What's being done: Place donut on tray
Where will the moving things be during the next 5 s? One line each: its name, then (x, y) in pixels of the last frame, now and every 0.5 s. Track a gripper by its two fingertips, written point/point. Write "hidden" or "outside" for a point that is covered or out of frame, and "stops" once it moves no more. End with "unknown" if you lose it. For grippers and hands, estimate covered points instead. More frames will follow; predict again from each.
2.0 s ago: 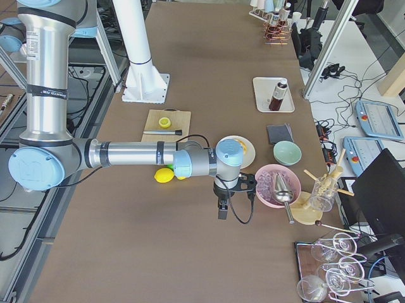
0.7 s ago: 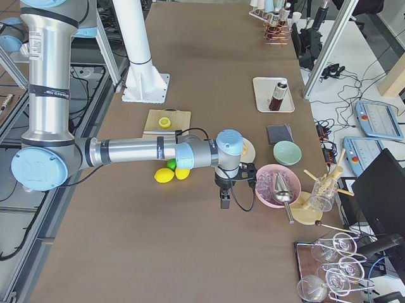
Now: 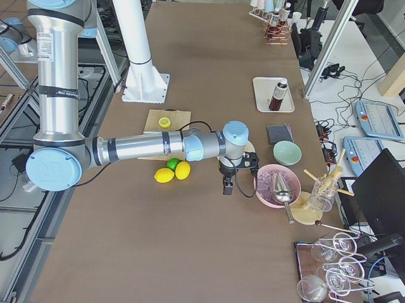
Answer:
round white plate: (235, 152) (235, 152) (235, 152) (235, 152) (235, 152) (235, 152) (235, 152) (236, 145) (237, 126) (236, 106) (225, 80)
robot's right gripper: (224, 175)/(225, 194) (231, 156)/(234, 172) (231, 151)/(236, 166) (229, 152)/(233, 167) (234, 157)/(236, 172) (236, 161)/(237, 176) (234, 162)/(234, 175) (233, 168)/(233, 169) (235, 152)/(235, 153) (237, 114)/(237, 115) (227, 83)/(227, 83)

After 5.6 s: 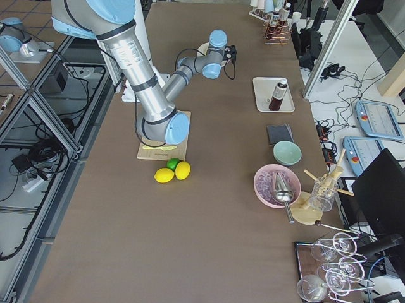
round white plate: (212, 52) (209, 45) (207, 38) (213, 35) (220, 37) (225, 38) (224, 34) stops
golden yellow donut: hidden hidden hidden (214, 33) (221, 35) (225, 36) (225, 32) stops
robot's left gripper: outside outside outside/(237, 1) (233, 10)/(233, 12) (228, 16)/(228, 17) (227, 23)/(228, 24) (227, 25)/(228, 26) (226, 26)/(226, 27) stops
robot's right gripper: (215, 68)/(215, 69) (208, 56)/(208, 57) (206, 46)/(206, 47) (212, 43)/(212, 44) (221, 48)/(221, 49) (222, 46)/(222, 47) (221, 42)/(221, 43) (221, 42)/(221, 42) (221, 42)/(221, 43) (221, 43)/(221, 43) (221, 38)/(220, 43)

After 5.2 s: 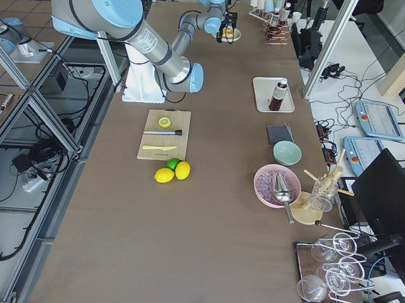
round white plate: (227, 34) (234, 39) (252, 52) (271, 65) (274, 74) (277, 82) (275, 85) stops
golden yellow donut: (227, 32) (234, 38) (253, 50) (271, 63) (274, 72) (276, 80) (274, 83) stops
robot's left gripper: (226, 28)/(226, 28) (232, 33)/(233, 33) (252, 45)/(252, 45) (265, 56)/(265, 56) (268, 68)/(269, 69) (268, 73)/(268, 73) (260, 64)/(264, 67) (246, 40)/(249, 44) (237, 10)/(237, 14) outside outside
robot's right gripper: (221, 34)/(220, 42) (221, 30)/(219, 42) (230, 51)/(230, 63) (239, 78)/(240, 91) (239, 106)/(242, 120) (235, 122)/(240, 136) (235, 124)/(240, 138) (234, 127)/(239, 142) (241, 143)/(245, 159) (244, 176)/(249, 194) (240, 200)/(246, 221)

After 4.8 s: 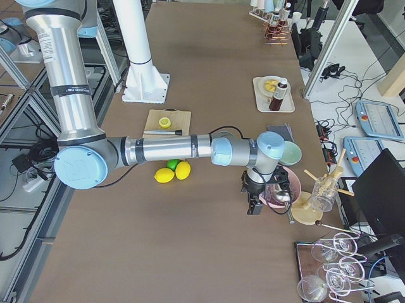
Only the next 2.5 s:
robot's right gripper: (243, 192)/(249, 213) (235, 204)/(239, 227) (231, 206)/(235, 228) (230, 206)/(234, 229) stops

